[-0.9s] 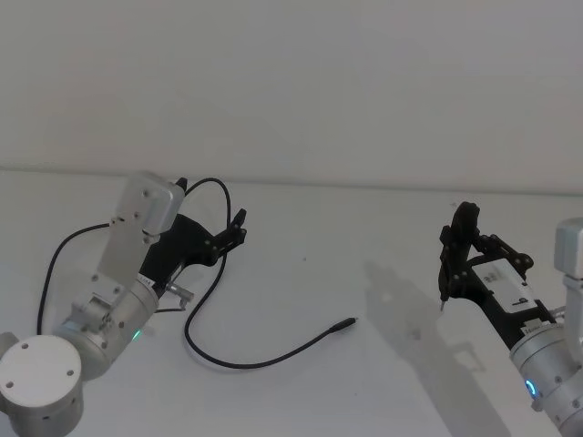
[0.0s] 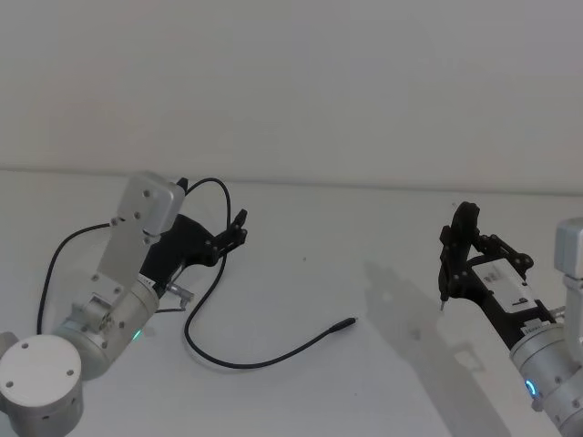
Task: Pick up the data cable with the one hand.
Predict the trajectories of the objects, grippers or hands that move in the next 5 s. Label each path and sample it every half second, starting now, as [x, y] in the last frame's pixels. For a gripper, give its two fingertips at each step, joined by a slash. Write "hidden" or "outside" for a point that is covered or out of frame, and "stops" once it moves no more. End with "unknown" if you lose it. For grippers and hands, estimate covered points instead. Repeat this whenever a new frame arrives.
left gripper: [184, 179]/[244, 210] [211, 191]/[265, 231] [240, 218]/[284, 269] [256, 248]/[293, 306] [263, 275]/[296, 335] [269, 295]/[299, 356] [273, 303]/[302, 362] [276, 304]/[304, 359] [281, 310]/[302, 351] [284, 320]/[294, 338] [286, 323]/[291, 332]

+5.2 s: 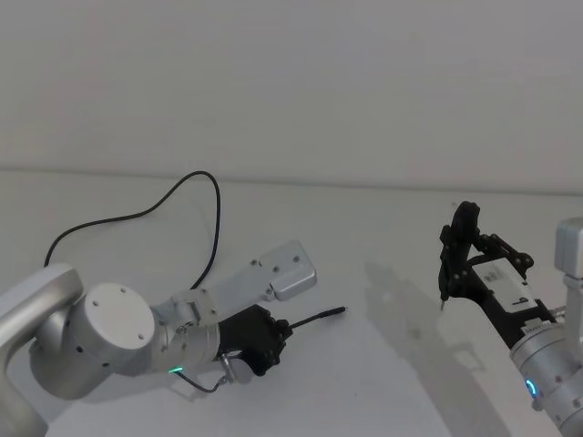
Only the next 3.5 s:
black data cable: [187, 275] [191, 266] [194, 258] stops
black voltage tester pen: [455, 250] [453, 229] [443, 195] [428, 174] [412, 168] [405, 168] [400, 170] [397, 170]
left gripper: [286, 322]/[291, 331] [293, 293]/[298, 302] [296, 270]/[302, 280] [298, 263]/[303, 272] stops
right gripper: [447, 229]/[471, 235] [445, 207]/[469, 214] [437, 172]/[461, 182] [422, 150]/[447, 160] [406, 145]/[430, 154] [399, 144]/[422, 153] [394, 146]/[416, 155] [390, 147]/[413, 156]

